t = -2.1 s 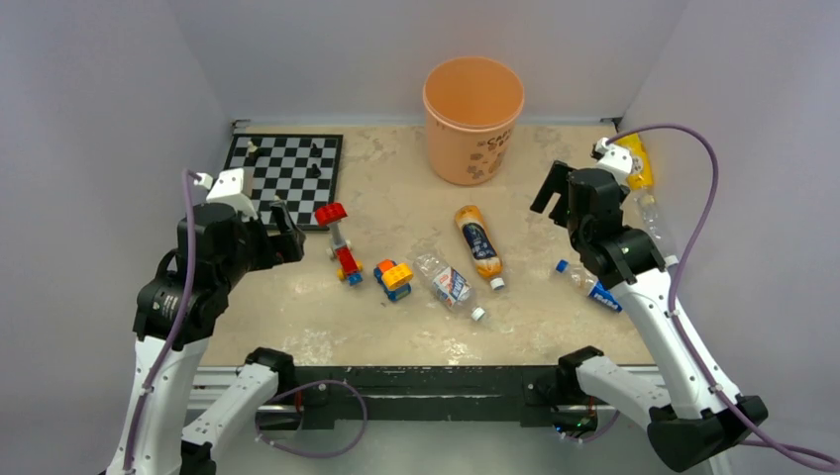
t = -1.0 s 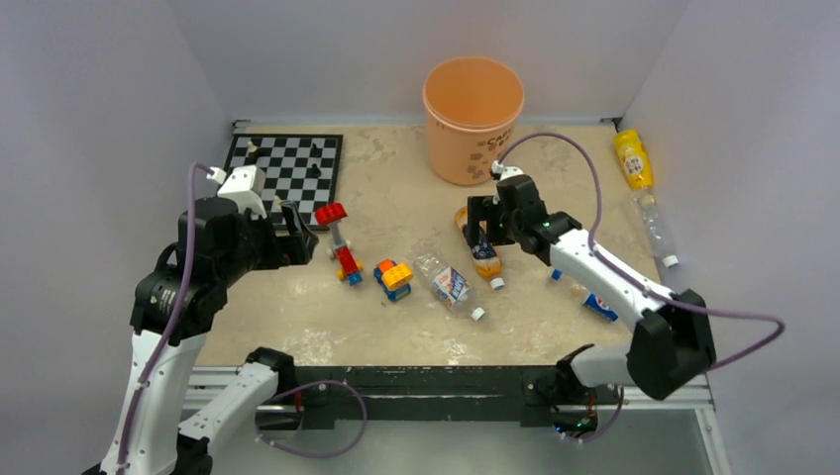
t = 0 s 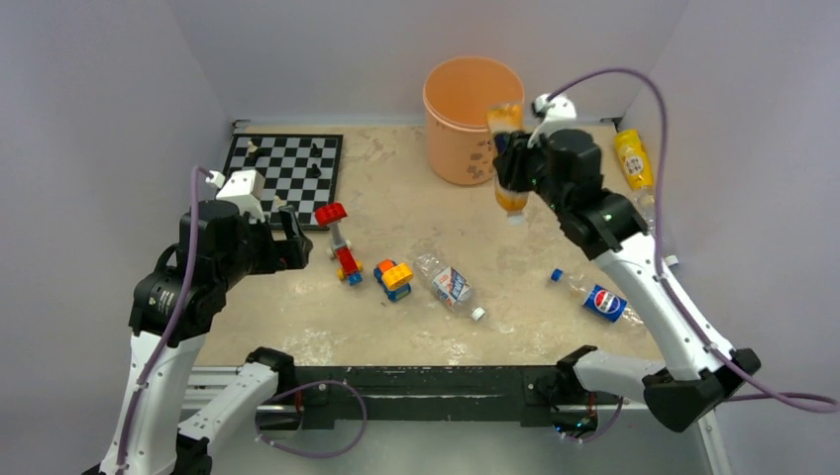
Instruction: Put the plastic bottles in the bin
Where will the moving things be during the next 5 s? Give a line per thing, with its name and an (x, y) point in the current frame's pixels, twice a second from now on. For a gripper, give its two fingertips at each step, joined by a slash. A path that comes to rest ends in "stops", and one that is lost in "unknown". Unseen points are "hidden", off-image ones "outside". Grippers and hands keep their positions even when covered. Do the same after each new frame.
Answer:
orange drink bottle: (508, 160) (515, 69) (472, 109) (471, 115) stops
clear bottle with blue and white label: (446, 281) (446, 281) (446, 281) (446, 281) (446, 281) (450, 280) (506, 126) (500, 31) (457, 111) (448, 114) (448, 114)
robot's left gripper: (265, 245)/(310, 242) (261, 257)/(306, 256) (258, 262)/(303, 261) (262, 257)/(307, 258) (268, 261)/(312, 261) (269, 261)/(313, 260) (274, 257)/(317, 256) (278, 256)/(320, 254) (278, 256)/(320, 254) (281, 256)/(323, 254) (287, 258)/(328, 257)
robot's right gripper: (498, 160)/(513, 159) (502, 24)/(521, 27) (470, 46)/(509, 50) (484, 142)/(525, 139) (436, 267)/(468, 255) (437, 285)/(451, 277) (489, 128)/(509, 126) (492, 8)/(522, 11) (489, 53)/(529, 56) (562, 176)/(592, 202) (568, 253)/(570, 290)

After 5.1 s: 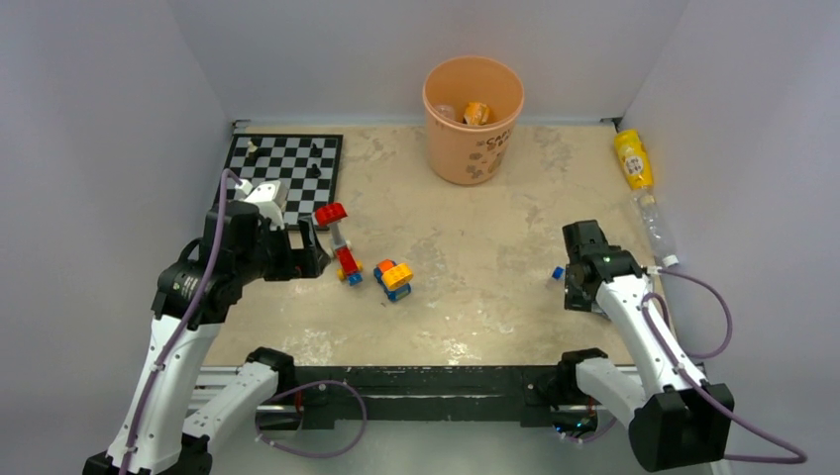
Pepsi bottle with blue cap: (598, 298) (599, 297) (609, 211) (578, 105) (490, 37) (476, 109) (488, 112) stops
robot's left gripper: (287, 259)/(328, 258) (290, 259)/(330, 259) (290, 258)/(331, 258) (291, 253)/(332, 253) (292, 253)/(332, 252) (294, 253)/(334, 252) (298, 253)/(337, 253) (301, 249)/(340, 248) stops
robot's right gripper: (576, 261)/(575, 297) (591, 271)/(587, 303) (590, 259)/(591, 264) (575, 52)/(584, 56) (480, 58)/(504, 59) (562, 53)/(598, 63) (626, 167)/(658, 172) (630, 206)/(657, 206) (625, 201)/(656, 201) (623, 204)/(649, 206) (625, 124)/(655, 133)

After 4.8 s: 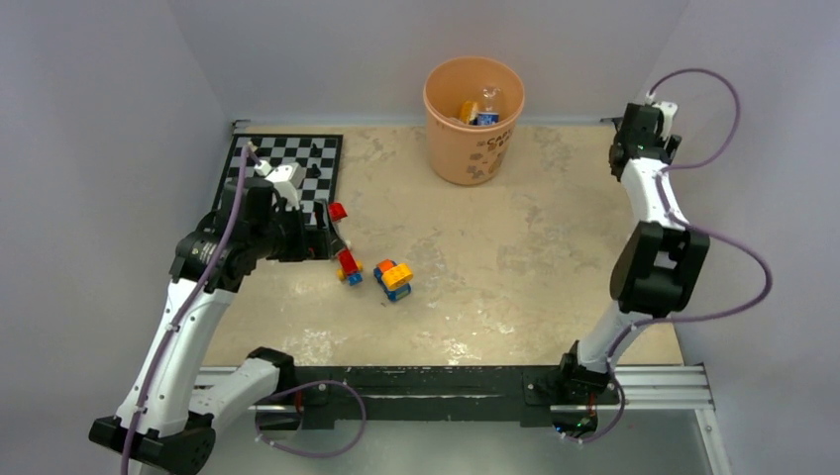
plain clear bottle with white cap: hidden (558, 63) (495, 84) (482, 110) stops
yellow bottle: hidden (637, 164) (636, 165) (635, 165) (637, 165) (638, 165) (640, 163) (641, 163) (643, 163) hidden (497, 29)
robot's left gripper: (303, 245)/(342, 244) (297, 247)/(337, 246) (294, 248)/(334, 247) (292, 248)/(333, 247) (298, 247)/(338, 246) (307, 246)/(346, 245) (314, 236)/(352, 233) (318, 231)/(356, 228) (317, 231)/(355, 229) (303, 240)/(342, 240) (291, 254)/(331, 254)
robot's right gripper: (633, 166)/(660, 173) (565, 54)/(597, 58) (479, 6)/(519, 7) (482, 36)/(526, 36) (618, 96)/(661, 106) (607, 164)/(641, 161) (617, 165)/(649, 160) (621, 165)/(649, 160) (632, 161)/(650, 159) (600, 75)/(625, 77) (494, 29)/(518, 30)

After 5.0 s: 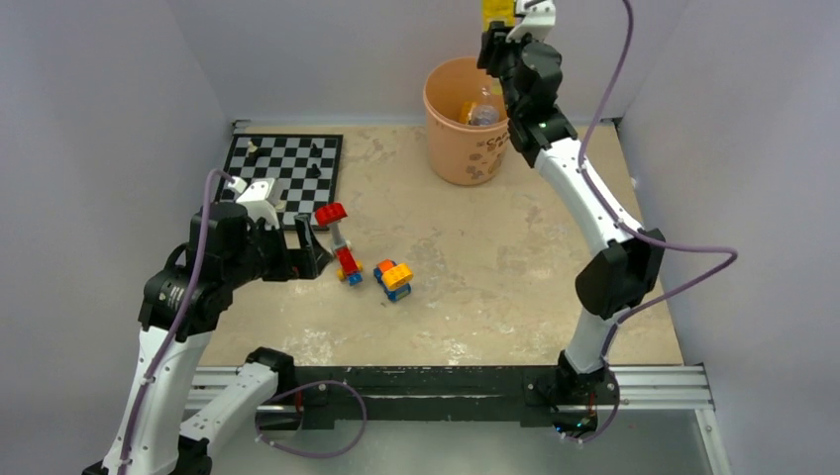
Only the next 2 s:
yellow bottle: (497, 29) (471, 103) stops
robot's right gripper: (487, 33)/(510, 34) (435, 57)/(474, 56) (505, 65)/(555, 66) (539, 187)/(584, 195) (547, 213)/(590, 226)

